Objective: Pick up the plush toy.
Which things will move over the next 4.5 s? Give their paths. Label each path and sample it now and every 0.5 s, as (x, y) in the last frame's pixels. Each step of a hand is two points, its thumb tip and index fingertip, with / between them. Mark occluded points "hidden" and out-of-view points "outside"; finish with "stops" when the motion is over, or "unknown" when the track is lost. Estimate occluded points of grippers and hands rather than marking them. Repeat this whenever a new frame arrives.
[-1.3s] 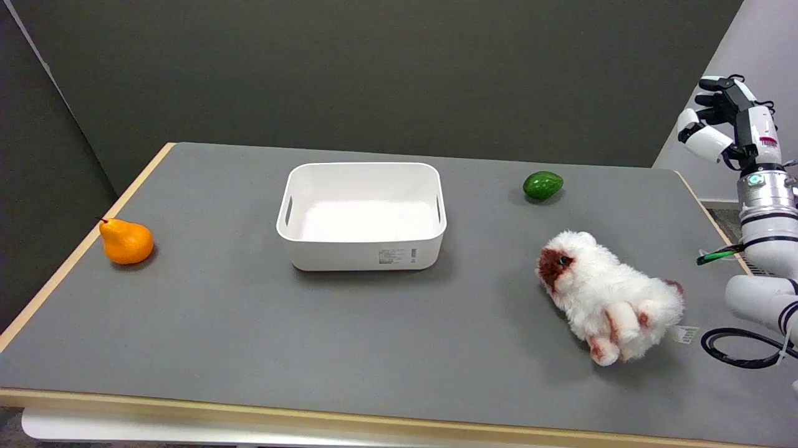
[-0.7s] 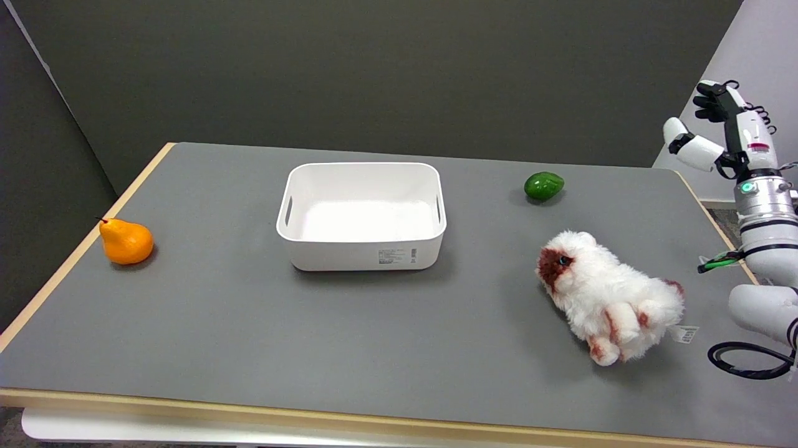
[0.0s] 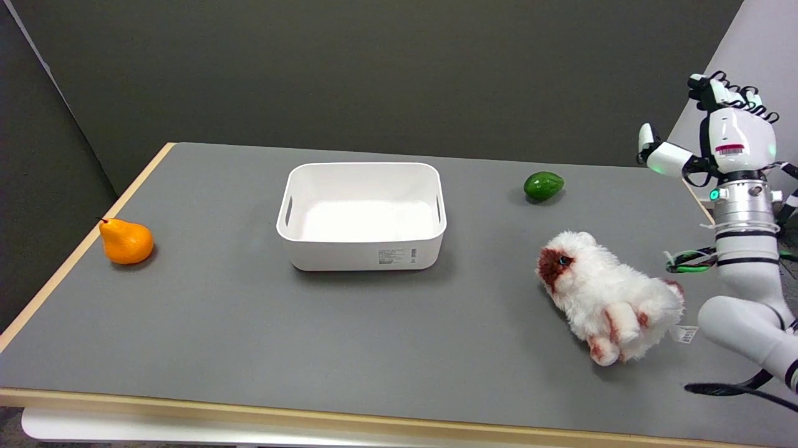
white robot hand: (646, 124)/(691, 80) (617, 152)/(666, 103) (589, 186)/(638, 133) (567, 240)/(608, 186) (568, 258)/(608, 212) (569, 259)/(610, 224) (570, 259)/(611, 233) (554, 266)/(591, 239) (545, 269)/(581, 234) (540, 270)/(575, 231)

